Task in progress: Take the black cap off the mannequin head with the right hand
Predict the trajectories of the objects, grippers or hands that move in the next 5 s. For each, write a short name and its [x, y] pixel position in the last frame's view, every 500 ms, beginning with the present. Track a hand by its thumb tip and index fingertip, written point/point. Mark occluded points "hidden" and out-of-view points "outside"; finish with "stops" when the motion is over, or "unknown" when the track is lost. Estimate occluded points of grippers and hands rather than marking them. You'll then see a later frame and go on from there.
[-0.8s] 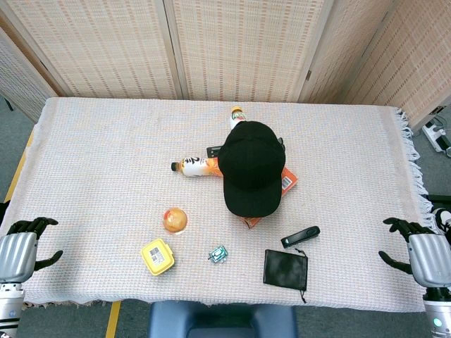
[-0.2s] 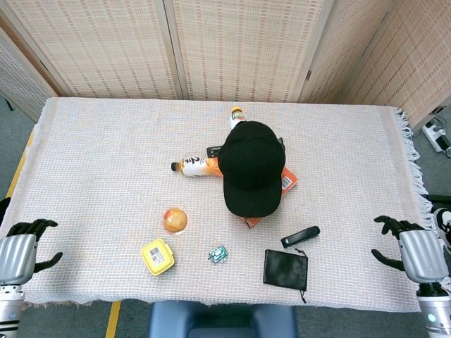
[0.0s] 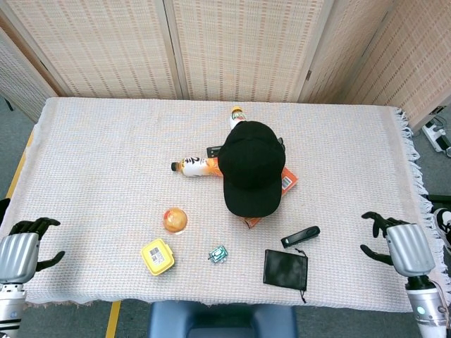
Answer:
black baseball cap: [252, 168] [252, 168] [252, 168] [252, 168] [253, 165] [252, 156] [259, 132] [290, 118] [327, 149] [327, 173] [325, 181]
right robot hand: [361, 246]/[362, 216] [316, 235]/[309, 208] [276, 219]/[276, 199] [266, 213]/[265, 193] [269, 210]/[266, 191] [277, 194]/[278, 176] [288, 161]/[288, 153] [316, 145]/[317, 135] [350, 171]/[353, 158] [345, 196]/[349, 180] [341, 206]/[346, 176]

